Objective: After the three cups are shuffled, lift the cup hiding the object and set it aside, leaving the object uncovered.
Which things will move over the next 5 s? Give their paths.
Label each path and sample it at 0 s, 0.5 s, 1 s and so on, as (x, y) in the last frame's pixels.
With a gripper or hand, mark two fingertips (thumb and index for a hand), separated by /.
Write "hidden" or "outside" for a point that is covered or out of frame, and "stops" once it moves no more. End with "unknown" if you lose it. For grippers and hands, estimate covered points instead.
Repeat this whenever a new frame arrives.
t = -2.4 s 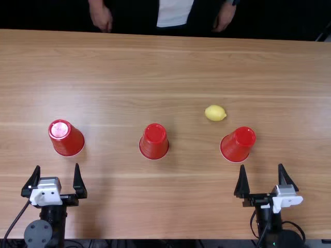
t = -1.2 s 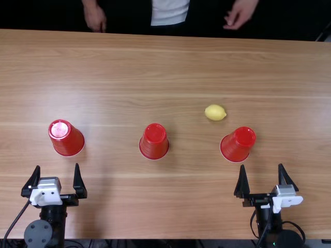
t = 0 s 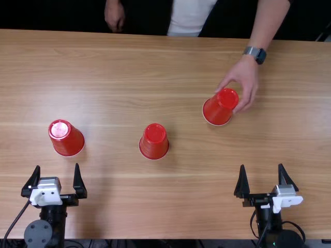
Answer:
red plastic cup: (220, 107) (231, 134) (236, 143) (223, 137) (190, 131) (156, 142) (156, 142) (154, 141) (130, 130) (101, 131) (80, 140)
red plastic cup: (154, 142) (154, 142) (154, 142) (165, 152) (199, 159) (232, 143) stops
red plastic cup: (66, 138) (66, 138) (66, 138) (66, 138) (66, 138) (66, 138) (66, 138) (69, 139) (111, 158) (144, 158) (157, 146)
hand on the left: (120, 29)/(115, 32) (117, 25)/(112, 28) (123, 18)/(116, 22) (142, 89)/(152, 102) (183, 135)/(198, 152) (212, 113)/(226, 123) (167, 77)/(179, 77) (87, 85)/(80, 99) (119, 122)/(117, 137) (136, 133)/(144, 148) (128, 88)/(143, 98)
hand on the right: (216, 92)/(234, 112) (227, 118)/(247, 139) (235, 118)/(261, 135) (224, 108)/(234, 126) (194, 99)/(193, 115) (162, 104)/(159, 120) (185, 79)/(186, 89) (185, 75)/(185, 94) (146, 88)/(145, 102) (107, 100)/(100, 114) (113, 86)/(107, 100)

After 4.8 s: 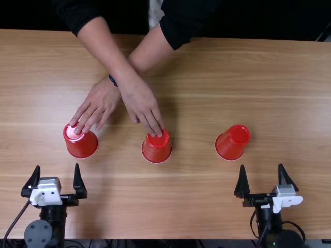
hand on the left: (137, 122)/(154, 136) (116, 38)/(126, 42) (101, 29)/(102, 31) (105, 26)/(101, 29) (109, 24)/(105, 26) (99, 23)/(94, 25) (98, 21)/(93, 23) (106, 16)/(100, 15) (108, 19)/(102, 20) stops
hand on the right: (83, 107)/(71, 125) (158, 54)/(162, 64) (200, 33)/(202, 37) (218, 27)/(219, 30) (220, 29)/(221, 33) (210, 26)/(212, 29) (204, 23)/(206, 27) (213, 23)/(214, 27) stops
robot's left gripper: (41, 165)/(77, 164) (41, 165)/(77, 164) (41, 165)/(77, 164) (42, 164)/(79, 163) (32, 160)/(74, 161) (19, 156)/(64, 155) (21, 166)/(65, 165) (26, 169)/(68, 169) (33, 147)/(73, 147) (47, 133)/(84, 134) (55, 132)/(90, 133)
robot's right gripper: (243, 164)/(280, 163) (243, 164)/(279, 163) (243, 164)/(279, 163) (243, 164)/(280, 163) (252, 159)/(292, 157) (265, 152)/(309, 150) (258, 159)/(298, 157) (245, 171)/(282, 165) (244, 158)/(282, 154) (243, 157)/(280, 154) (241, 158)/(277, 155)

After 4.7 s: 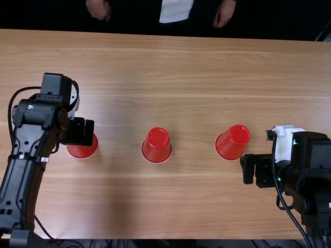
red plastic cup: (80, 140) (80, 140) (81, 139) (81, 138) (82, 136) (59, 122) (48, 126) (41, 135) (33, 144) hidden hidden
hand on the left: (108, 19)/(102, 20) (108, 20)/(102, 21) (108, 20)/(102, 21) (108, 20)/(102, 21) (108, 21)/(102, 22) (109, 22)/(103, 23) (109, 22)/(104, 23) (109, 22)/(104, 23) (109, 22)/(104, 24) (109, 23)/(104, 25) (109, 25)/(105, 26)
robot's left gripper: (51, 134)/(86, 136) (58, 133)/(91, 135) (60, 135)/(93, 136) (67, 135)/(87, 136) (65, 131)/(85, 131) (45, 121)/(68, 118) (11, 127)/(34, 120) (13, 139)/(33, 131) (12, 144)/(39, 135) outside/(32, 124) (24, 136)/(63, 128)

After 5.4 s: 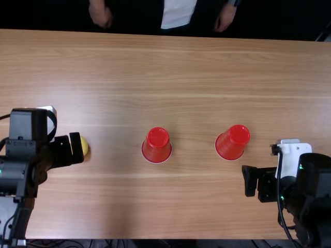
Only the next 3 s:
robot's left gripper: (39, 149)/(77, 142) (40, 173)/(77, 167) (41, 190)/(77, 184) (37, 187)/(72, 180) (35, 168)/(72, 164) (50, 163)/(85, 166) (50, 163)/(85, 166)
robot's right gripper: (243, 166)/(280, 162) (245, 177)/(283, 172) (243, 193)/(281, 187) (250, 194)/(288, 193) (260, 167)/(302, 166) (249, 164)/(287, 163) (247, 164)/(284, 164)

